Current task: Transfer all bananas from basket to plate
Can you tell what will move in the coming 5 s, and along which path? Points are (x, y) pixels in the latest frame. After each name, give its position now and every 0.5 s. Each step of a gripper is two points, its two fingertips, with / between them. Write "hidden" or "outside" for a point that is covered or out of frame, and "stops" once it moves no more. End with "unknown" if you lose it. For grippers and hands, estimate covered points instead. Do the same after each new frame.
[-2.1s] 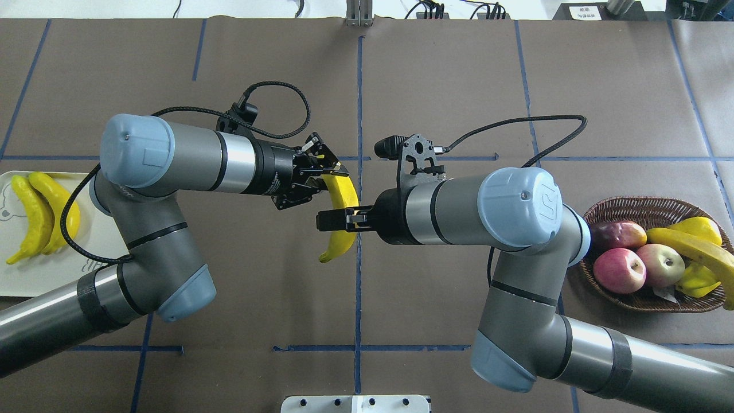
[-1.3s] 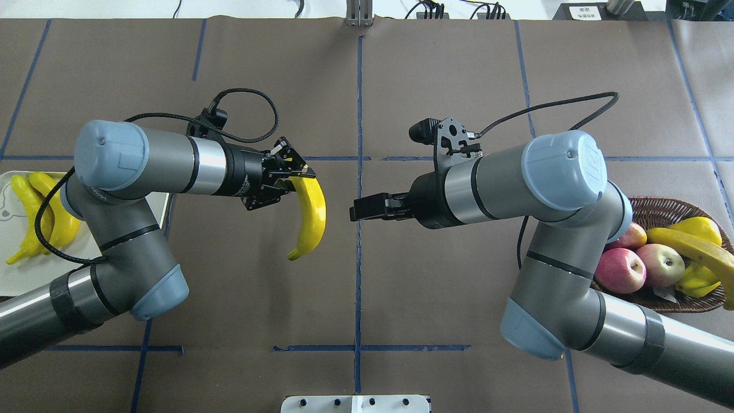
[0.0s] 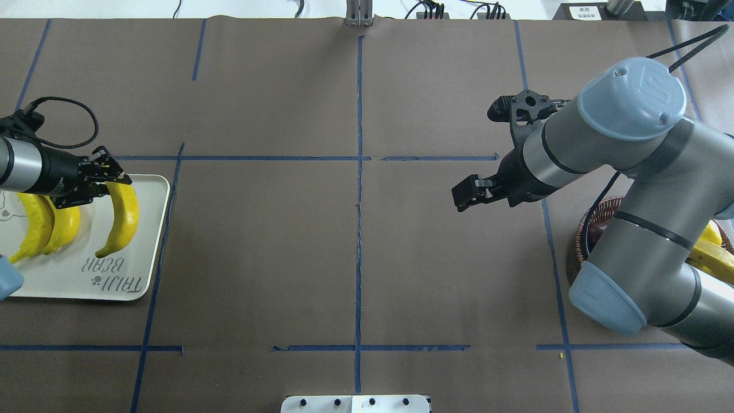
yellow banana: (122, 218) (93, 222) stops
robot's left gripper: (118, 192)/(128, 182) (84, 200)/(95, 190) (75, 201)/(87, 191) (64, 198)/(98, 172) (86, 189)/(119, 163) (105, 194)/(137, 169) (116, 202)/(149, 178) (115, 221)/(155, 207) (108, 233)/(154, 224) (119, 235)/(165, 227) (120, 234)/(167, 227)
robot's right gripper: (460, 207)/(506, 202) (464, 209)/(511, 204) (464, 210)/(511, 205) (464, 210)/(511, 205) (468, 211)/(515, 206) (499, 222)/(545, 214) (564, 226)/(609, 212) (635, 218)/(677, 198) (691, 232)/(724, 206) (705, 248)/outside (703, 263)/(731, 243)

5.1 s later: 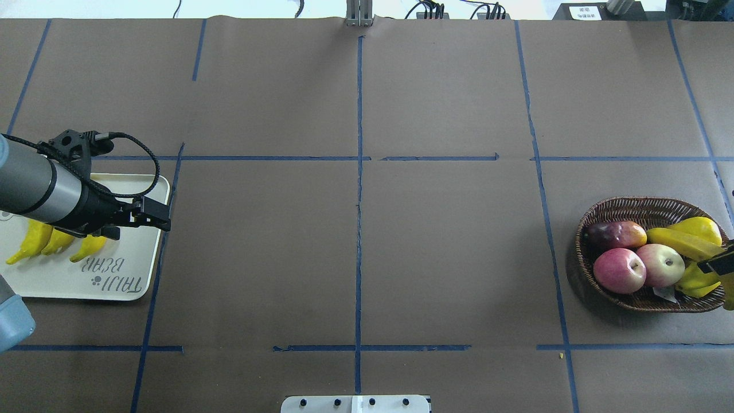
yellow banana: (702, 257) (703, 258) (702, 254) (702, 224) (670, 183) (564, 180) (476, 184) (421, 200) (366, 216) (341, 237) (332, 242)
robot's left gripper: (120, 234)/(167, 227) (120, 235)/(167, 227) (120, 235)/(166, 227) (123, 233)/(170, 225) (157, 230)/(202, 221) (183, 227)/(228, 215) (209, 222)/(252, 205) (240, 216)/(277, 186) (278, 209)/(312, 170) (296, 215)/(330, 176) (304, 230)/(339, 193)
robot's right gripper: (701, 267)/(728, 248) (700, 283)/(722, 266) (703, 276)/(714, 266) (711, 249)/(723, 240) (660, 199)/(674, 192) (549, 185)/(562, 181) (450, 197)/(464, 196) (385, 206)/(401, 206) (345, 231)/(362, 231) (325, 254)/(343, 253) (316, 255)/(334, 254)

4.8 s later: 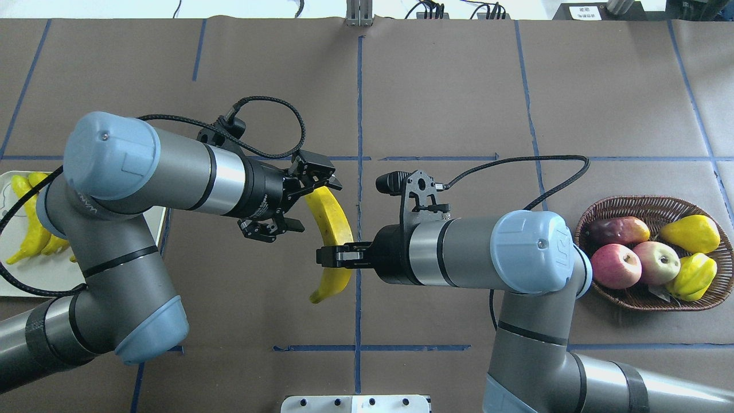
yellow banana: (333, 242) (331, 243) (330, 244) (329, 244) (322, 239) (253, 223) (177, 223) (141, 223) (116, 218) (117, 211) (117, 211)
robot's left gripper: (302, 225)/(336, 187) (307, 233)/(342, 196) (314, 230)/(342, 200) (324, 222)/(336, 210) (315, 216)/(326, 204) (243, 198)/(253, 186) (163, 203)/(173, 191) (117, 204)/(127, 193) (100, 200)/(111, 189) (52, 192)/(86, 162) outside/(2, 174)
robot's right gripper: (318, 256)/(336, 255) (315, 255)/(333, 254) (314, 255)/(333, 254) (304, 256)/(348, 252) (319, 251)/(363, 248) (374, 221)/(417, 223) (420, 219)/(468, 219) (483, 220)/(530, 213) (518, 217)/(564, 207) (548, 207)/(594, 197) (630, 195)/(673, 177)

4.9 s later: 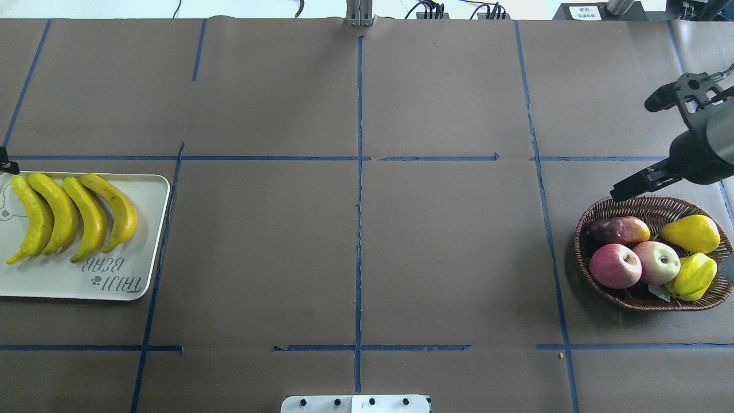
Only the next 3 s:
robot's left gripper: outside/(14, 171) outside outside outside outside outside outside
robot's right gripper: (617, 197)/(660, 179) (717, 188)/outside outside outside outside stops

